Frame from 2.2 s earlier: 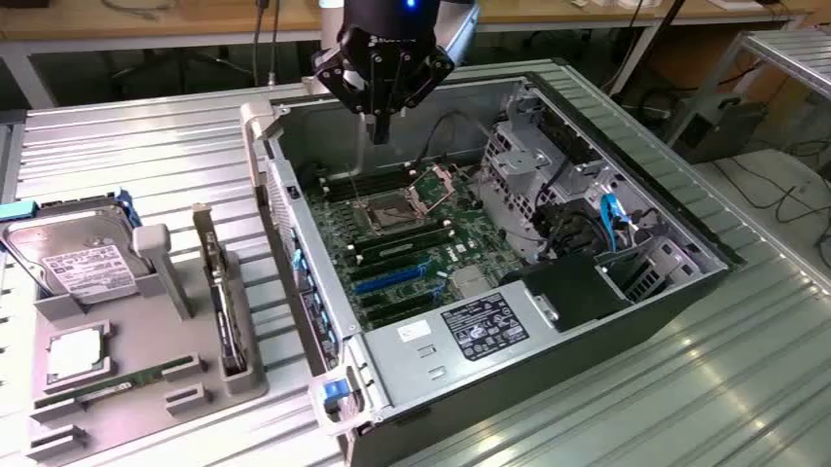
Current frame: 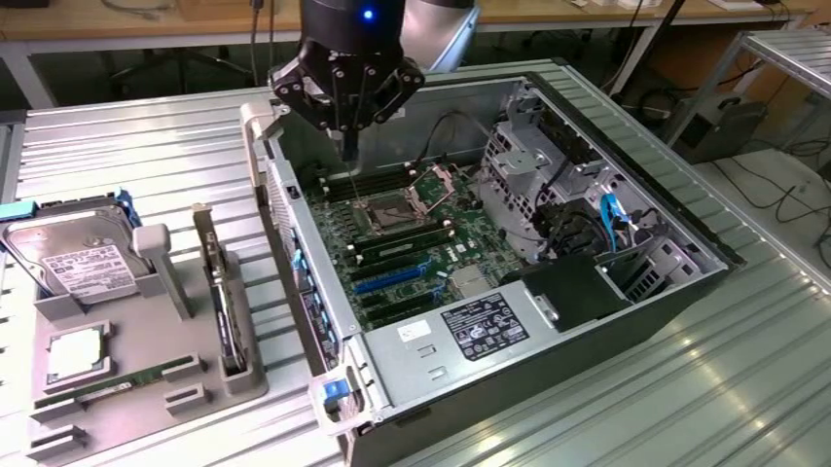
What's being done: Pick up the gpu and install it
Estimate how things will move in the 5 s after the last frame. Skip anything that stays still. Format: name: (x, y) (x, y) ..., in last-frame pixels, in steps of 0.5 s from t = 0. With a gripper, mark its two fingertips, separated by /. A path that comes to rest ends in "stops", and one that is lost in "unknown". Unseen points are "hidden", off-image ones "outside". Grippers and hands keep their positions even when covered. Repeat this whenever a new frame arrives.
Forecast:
gripper: (352, 154)/(351, 154) (334, 164)/(334, 164) (312, 174)/(312, 175) (289, 185)/(288, 185) (259, 199)/(259, 200) (233, 214)/(233, 214) (207, 230)/(207, 231) (207, 231)/(206, 231) (207, 231)/(206, 231) (217, 229)/(196, 233) (226, 227)/(186, 234)

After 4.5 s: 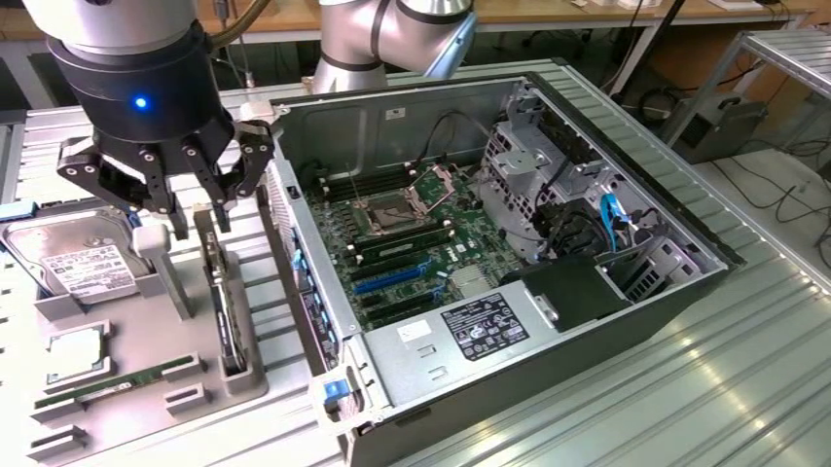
gripper: (217, 229)/(196, 233) (226, 227)/(186, 234) (227, 235)/(188, 242) (228, 242)/(189, 250) (228, 252)/(189, 259) (229, 259)/(191, 267) (229, 267)/(192, 275) (230, 274)/(193, 282) (232, 281)/(195, 288) (234, 289)/(199, 297) (235, 294)/(201, 302)

